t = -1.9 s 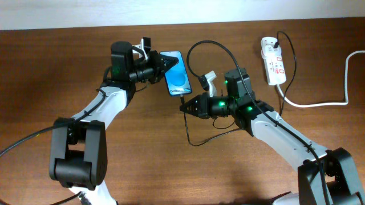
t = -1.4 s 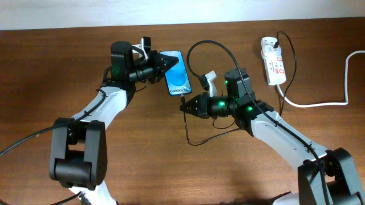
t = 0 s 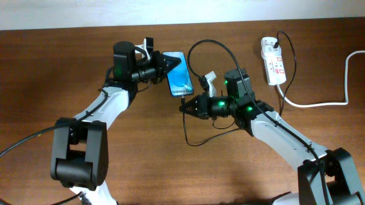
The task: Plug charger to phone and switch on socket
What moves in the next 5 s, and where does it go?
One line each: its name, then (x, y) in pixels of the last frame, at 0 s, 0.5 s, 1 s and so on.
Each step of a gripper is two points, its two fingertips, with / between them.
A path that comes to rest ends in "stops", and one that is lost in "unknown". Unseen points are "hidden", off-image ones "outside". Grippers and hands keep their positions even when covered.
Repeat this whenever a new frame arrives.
blue-screen phone: (179, 73) (181, 74) (178, 70) (179, 71) (179, 71) (179, 71) (179, 71) (180, 71) (182, 71) (185, 75) (189, 82)
black charging cable: (238, 129) (238, 129) (241, 129) (241, 128) (241, 128) (241, 128) (241, 128) (241, 127) (241, 127) (242, 127) (246, 128)
robot's left gripper: (180, 61)/(180, 61) (183, 61)/(183, 61) (181, 56)/(181, 56) (182, 56)/(182, 56) (182, 56)/(182, 56) (182, 57)/(182, 56) (182, 57)/(182, 57) (185, 55)/(185, 55) (187, 58)/(187, 57) (194, 63)/(194, 63) (188, 68)/(189, 68)
robot's right gripper: (181, 109)/(181, 109) (181, 109)/(181, 109) (182, 111)/(182, 111) (180, 110)/(180, 110) (180, 110)/(181, 110) (181, 109)/(181, 109) (180, 107)/(180, 107) (181, 107)/(181, 107) (181, 108)/(181, 108) (181, 98)/(187, 102) (217, 94)/(226, 98)

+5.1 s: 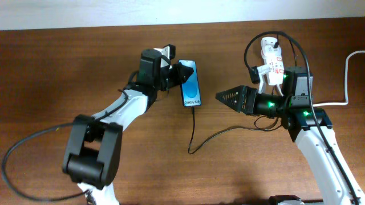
blue-screen phone: (190, 83) (184, 93) (180, 90) stops
robot's left gripper: (191, 70)/(192, 70) (178, 81)/(189, 77) (146, 95)/(165, 84) (134, 103)/(165, 107) (114, 140)/(146, 149) (110, 165)/(141, 172) (109, 168)/(141, 175) stops
robot's right gripper: (217, 96)/(227, 100) (218, 104)/(231, 108) (225, 116)/(242, 122) (245, 128)/(271, 132) (279, 124)/(279, 124) (290, 77)/(290, 77) (282, 52)/(282, 52) (280, 57)/(280, 57) stops

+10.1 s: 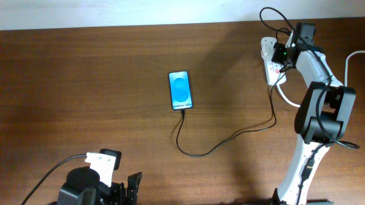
robot's right gripper: (279, 57)/(279, 57) (278, 58)/(278, 58) (271, 60)/(271, 60) (273, 60)/(273, 60) (280, 57)/(280, 57) stops

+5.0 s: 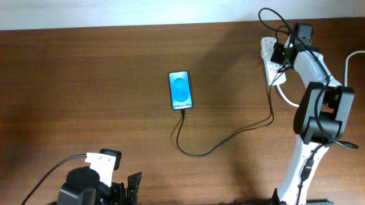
robot's right gripper: (278, 58)/(279, 58) (278, 59)/(278, 59) (278, 58)/(278, 58) (277, 58)/(277, 58) (277, 58)/(277, 58) (236, 60)/(236, 60) (271, 58)/(271, 58) (279, 54)/(279, 54) (278, 59)/(278, 59) (279, 58)/(279, 58) (283, 58)/(283, 58)

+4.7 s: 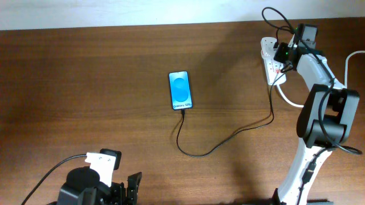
robot's right gripper: (283, 54)/(283, 54) (281, 59)/(281, 59) (280, 57)/(280, 57) (279, 57)/(279, 57) (277, 59)/(277, 59) (276, 59)/(276, 59) (279, 58)/(279, 58) (281, 55)/(281, 55) (280, 57)/(280, 57) stops

